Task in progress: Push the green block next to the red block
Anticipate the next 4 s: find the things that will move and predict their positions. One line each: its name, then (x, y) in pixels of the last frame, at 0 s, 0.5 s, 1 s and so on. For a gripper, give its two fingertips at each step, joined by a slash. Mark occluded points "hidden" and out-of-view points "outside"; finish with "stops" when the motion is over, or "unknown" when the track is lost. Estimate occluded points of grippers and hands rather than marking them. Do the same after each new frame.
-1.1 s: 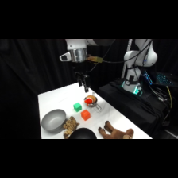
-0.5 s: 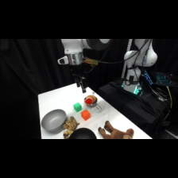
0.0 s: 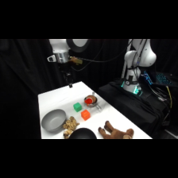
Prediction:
green block: (78, 107) (78, 107) (78, 107) (78, 107) (78, 107) (78, 107) (81, 110) (84, 111) (84, 110)
red-orange block: (86, 115) (86, 115) (86, 115) (86, 115) (86, 115) (86, 115) (87, 116) (89, 117) (89, 118)
robot gripper: (70, 86)/(71, 87) (64, 86)/(65, 87) (65, 91)/(66, 92) (69, 97)/(69, 97) (72, 100)/(73, 100) (74, 102)/(76, 103) (78, 105)/(79, 106) (82, 106)/(83, 106) (82, 105)/(83, 105)

